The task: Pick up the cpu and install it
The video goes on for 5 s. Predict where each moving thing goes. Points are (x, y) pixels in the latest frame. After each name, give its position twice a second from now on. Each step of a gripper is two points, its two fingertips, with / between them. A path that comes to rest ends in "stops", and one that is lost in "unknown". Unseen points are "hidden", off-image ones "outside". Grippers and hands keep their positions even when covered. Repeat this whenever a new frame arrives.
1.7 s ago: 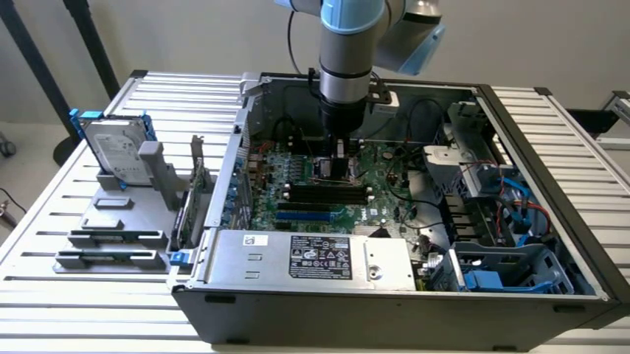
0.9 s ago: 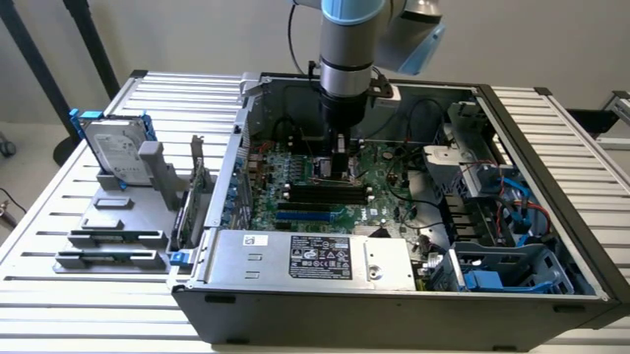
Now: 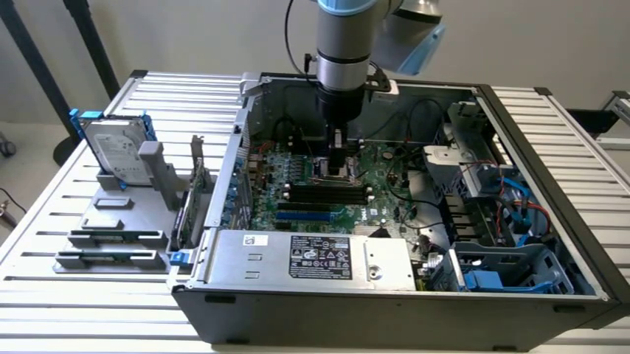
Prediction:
gripper: (333, 173)/(333, 154) (328, 173)/(327, 155) (321, 170)/(321, 160) (314, 166)/(314, 163) (312, 164)/(312, 164) (312, 164)/(312, 164) (312, 164)/(312, 164) (314, 164)/(314, 164) (323, 161)/(323, 161) (336, 155)/(336, 155) (349, 149)/(349, 149)

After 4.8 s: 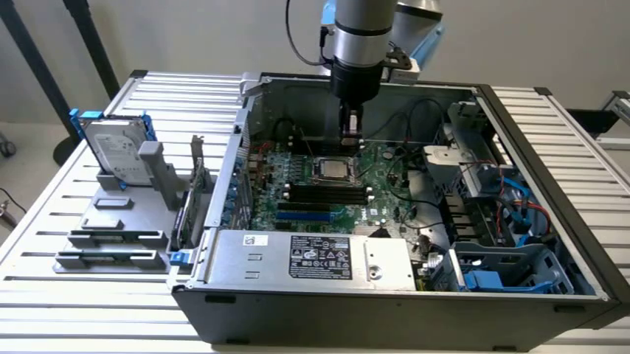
gripper: (343, 152)/(343, 151) (357, 146)/(357, 145) (370, 143)/(370, 143) (383, 143)/(383, 142) (392, 144)/(392, 144) (391, 148)/(391, 148) (390, 152)/(390, 151) (387, 155)/(387, 155) (380, 155)/(380, 155) (373, 154)/(373, 154) (366, 154)/(366, 154)

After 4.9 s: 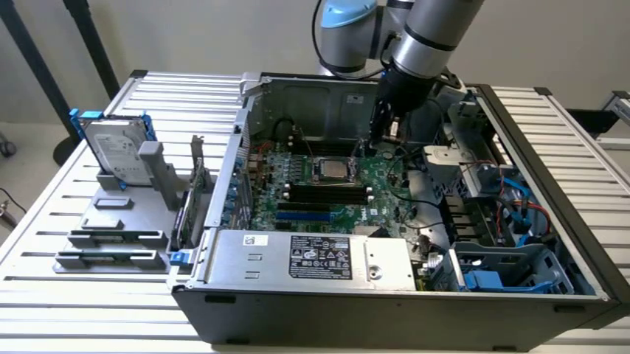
metal CPU socket retention plate: (355, 157) (353, 157) (345, 161) (334, 168) stops
gripper: (367, 154)/(367, 154) (363, 154)/(363, 154) (359, 155)/(359, 155) (355, 157)/(355, 157) (347, 157)/(347, 157) (335, 158)/(335, 157) (323, 158)/(323, 158) (315, 159)/(315, 158) (314, 157)/(314, 156) (316, 157)/(316, 157) (320, 160)/(320, 159)

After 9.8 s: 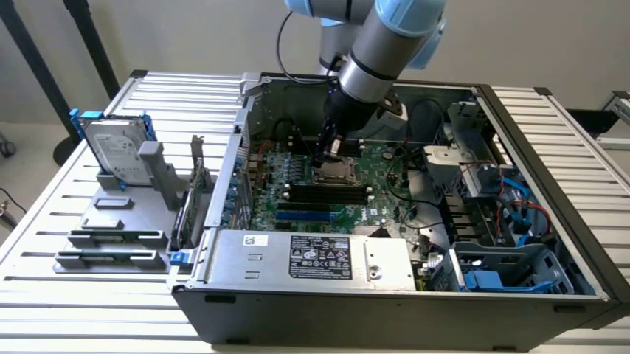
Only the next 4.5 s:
gripper: (315, 165)/(315, 165) (313, 165)/(313, 165) (307, 165)/(307, 165) (300, 164)/(300, 164) (299, 164)/(299, 164) (299, 164)/(299, 164) (299, 164)/(299, 164) (298, 164)/(298, 164) stops

